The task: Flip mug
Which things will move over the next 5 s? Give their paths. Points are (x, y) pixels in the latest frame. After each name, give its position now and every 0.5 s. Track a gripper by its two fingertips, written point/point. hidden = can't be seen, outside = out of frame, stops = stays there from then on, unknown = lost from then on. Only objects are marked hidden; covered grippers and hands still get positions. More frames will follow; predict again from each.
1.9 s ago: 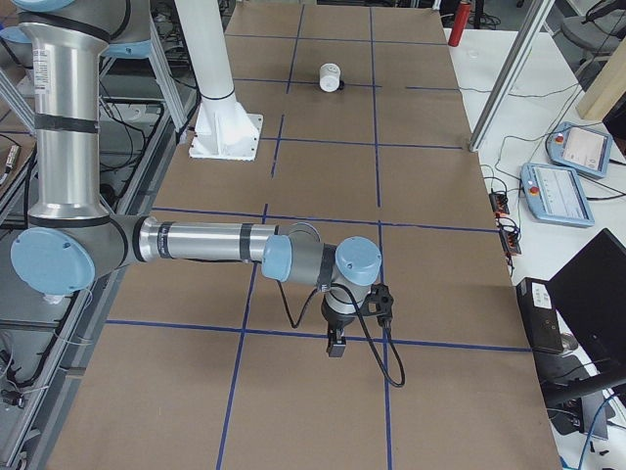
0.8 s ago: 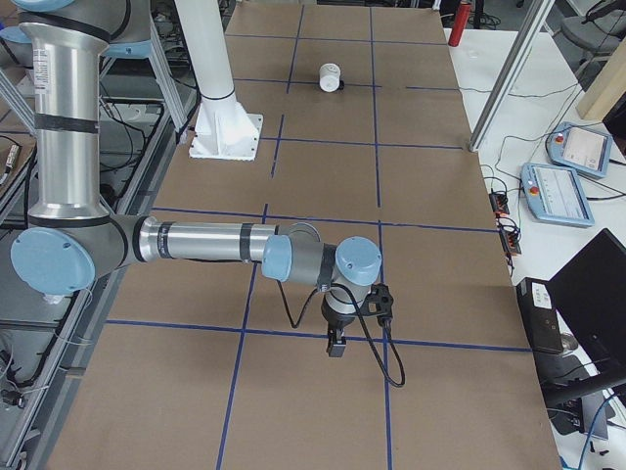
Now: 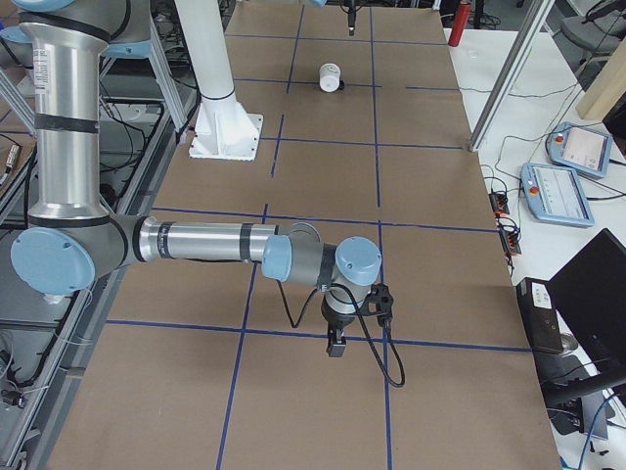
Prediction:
robot's left gripper: (350, 35)/(349, 40) (334, 61)/(335, 63) (331, 66)/(332, 63) (332, 68)/(332, 63) (328, 75)/(327, 68) (324, 78)/(323, 70) (324, 79)/(324, 72) (327, 79)/(327, 72) (328, 78)/(329, 74) (336, 74)/(336, 73) (343, 84)/(343, 84)

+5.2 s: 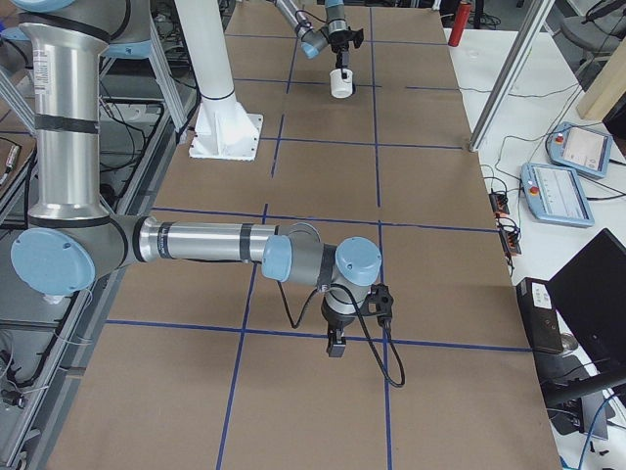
white mug: (341, 83) (350, 94) (355, 105) (339, 122) (333, 129) stops
robot's left gripper: (347, 91)/(348, 91) (359, 106)/(360, 106) (346, 121)/(346, 121) (338, 135)/(338, 135) (336, 137)/(337, 138) (337, 137)/(339, 141) (334, 125)/(342, 135) (338, 91)/(343, 100) (362, 48)/(361, 58) (370, 3)/(364, 14) outside

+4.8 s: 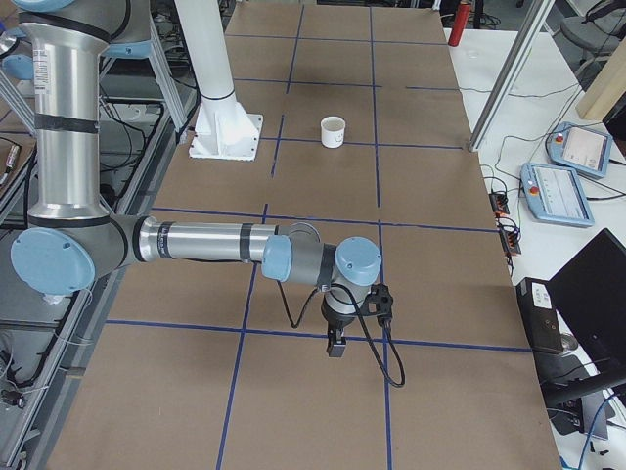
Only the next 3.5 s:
robot's left gripper: outside/(358, 1) outside outside outside stops

